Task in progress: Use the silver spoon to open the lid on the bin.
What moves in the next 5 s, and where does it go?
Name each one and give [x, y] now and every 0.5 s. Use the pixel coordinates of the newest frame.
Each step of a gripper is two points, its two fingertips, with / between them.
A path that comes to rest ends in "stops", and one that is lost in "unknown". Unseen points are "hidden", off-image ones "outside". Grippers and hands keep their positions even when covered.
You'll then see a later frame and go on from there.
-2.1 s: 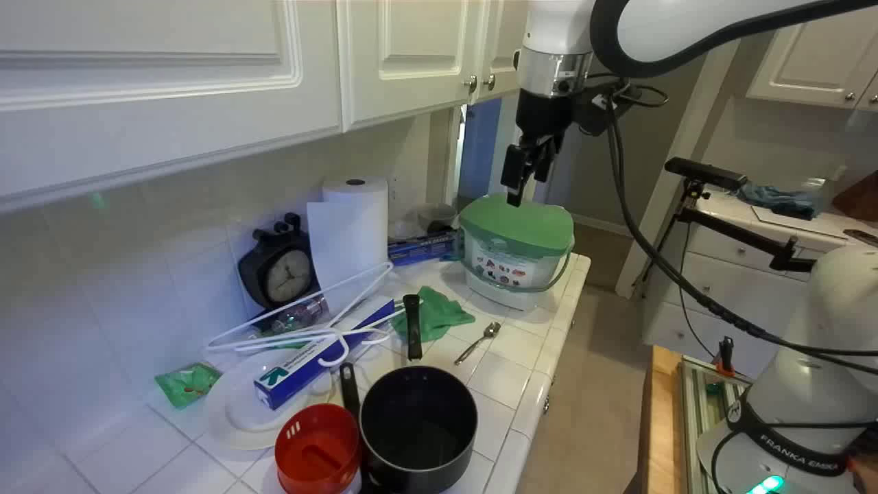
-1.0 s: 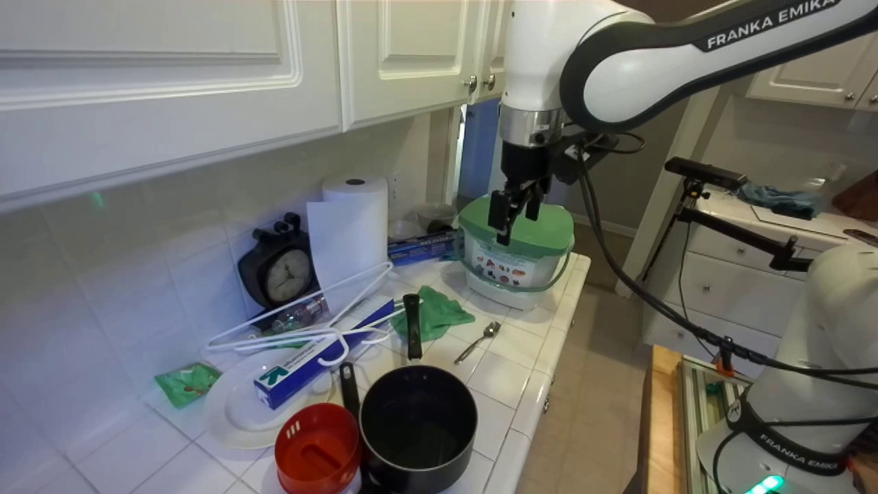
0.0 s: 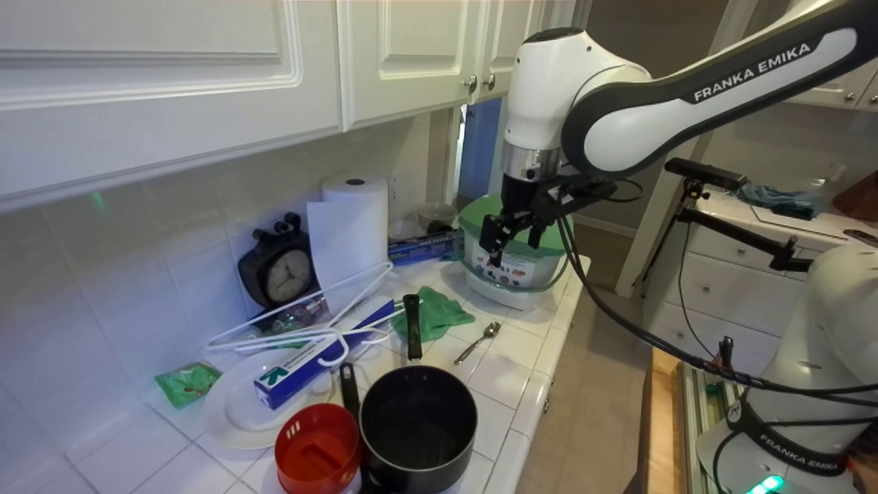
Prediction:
gripper: [531, 245]/[496, 262] [522, 257]/[485, 263] [513, 288]/[475, 290] [516, 308]/[479, 312] [514, 306]/[476, 306] [514, 319]/[476, 317] [515, 328]/[477, 325] [509, 333]/[472, 331] [500, 336]/[467, 335] [485, 337]/[472, 336] [484, 337]/[471, 336]

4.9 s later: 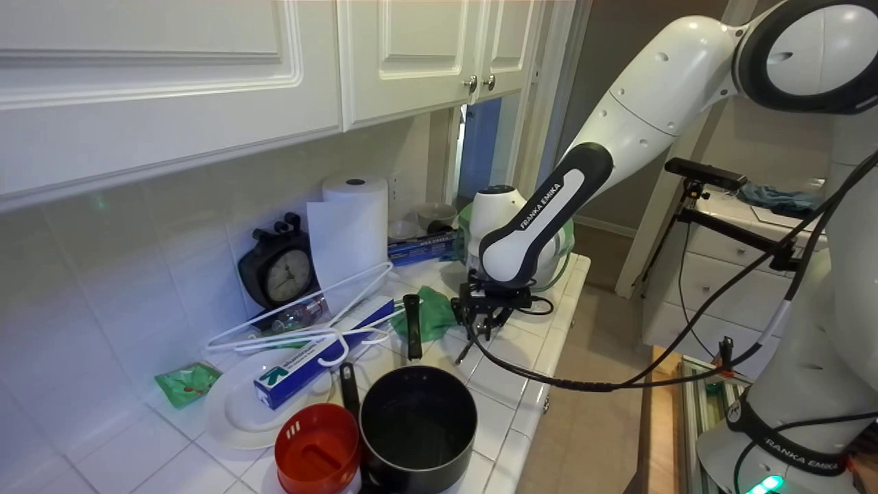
silver spoon: [479, 342] [477, 346] [479, 350] [483, 341] [490, 320] [496, 299] [496, 281] [500, 276] stops
gripper: [487, 337]/[470, 336] [477, 337]/[475, 337] [478, 338]/[475, 337] [483, 342]/[480, 342] [487, 325]/[484, 325] [496, 294]/[493, 294] [496, 269]/[493, 270] [497, 264]/[495, 265] [512, 264]/[510, 265] [511, 265]/[509, 266] [500, 267]/[499, 269]

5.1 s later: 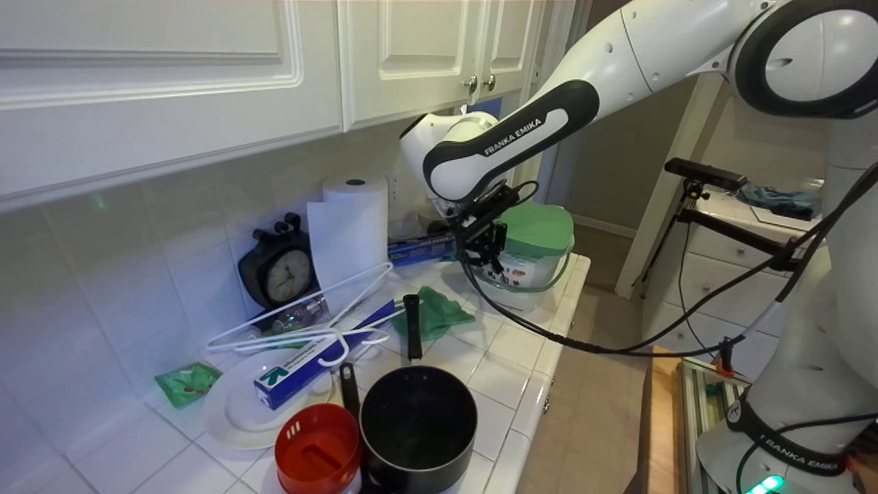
silver spoon: [503, 274] [517, 266] [517, 265] [515, 263] [517, 263] [519, 262] [524, 257] stops
gripper: [500, 269]/[499, 270] [514, 260]/[513, 262] [512, 259]/[511, 260] [510, 258]/[508, 259] [507, 256]/[506, 257] [513, 256]/[512, 257] stops

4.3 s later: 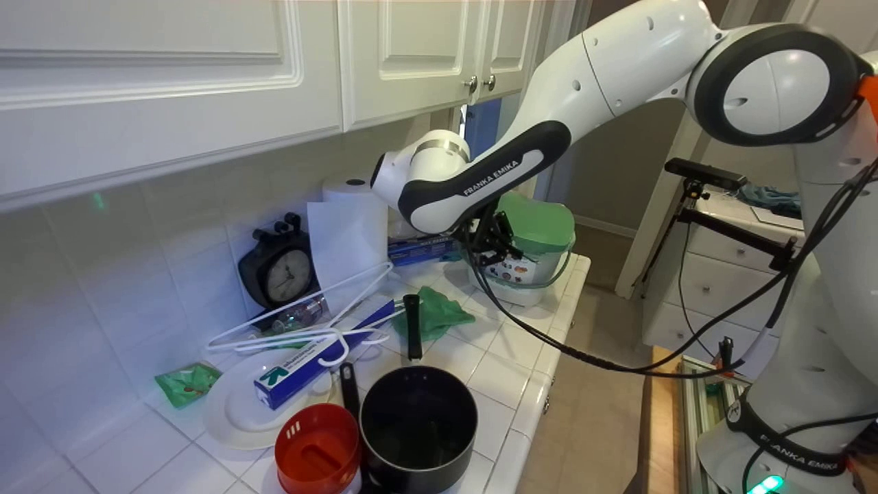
silver spoon: [524, 257] [523, 256] [522, 255] [521, 254] [521, 249] [522, 245] [526, 239] [531, 232] [537, 226] [548, 224] [560, 221]
green bin lid: [520, 221] [520, 221] [520, 221] [520, 221] [521, 217] [522, 215] [523, 211] [524, 208] [524, 204] stops
gripper: [520, 253]/[519, 255] [517, 252]/[517, 254] [517, 252]/[517, 254] [517, 251]/[516, 252] [515, 245]/[515, 247] [516, 240]/[516, 242] [518, 230]/[517, 232] [522, 223]/[521, 225] [529, 220]/[529, 222] [544, 216]/[543, 218] [559, 217]/[558, 219]

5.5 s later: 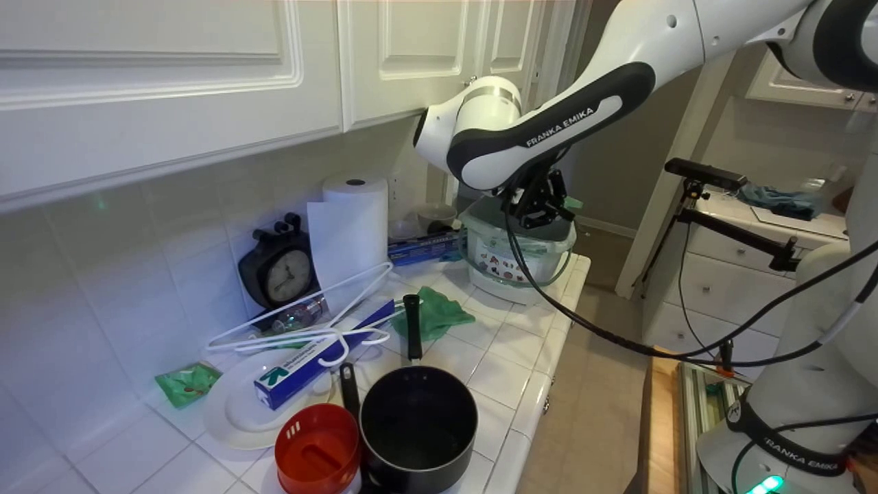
silver spoon: [572, 220] [566, 218] [566, 211] [572, 204] [573, 203] [576, 195] [578, 189] [580, 182] [583, 177] [586, 171] [589, 166]
green bin lid: [525, 193] [524, 196] [528, 188] [529, 182] [530, 182] [532, 180] [534, 176] [537, 173] [539, 170] stops
gripper: [571, 215]/[570, 216] [562, 213]/[561, 215] [562, 204]/[560, 206] [567, 195]/[565, 196] [569, 194]/[567, 196] [570, 188]/[568, 189] [574, 178]/[572, 179] [575, 173]/[573, 175] [577, 169]/[575, 170] [580, 161]/[579, 162] [585, 158]/[583, 159]

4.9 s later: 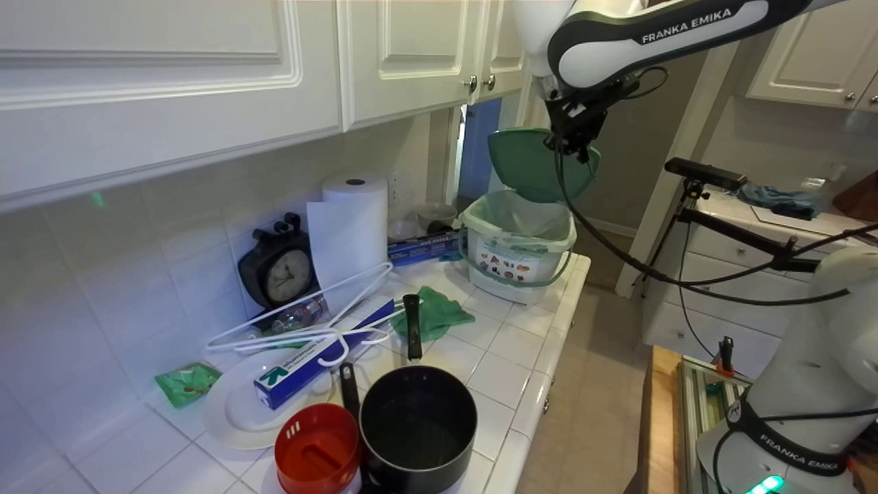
gripper: [585, 158]/[583, 159] [587, 155]/[586, 156] [593, 149]/[591, 150] [591, 149]/[590, 150] [584, 152]/[582, 153] [571, 163]/[569, 164] [556, 185]/[554, 186] [540, 213]/[539, 215] [527, 245]/[525, 246] [516, 271]/[515, 272] [504, 295]/[502, 297]

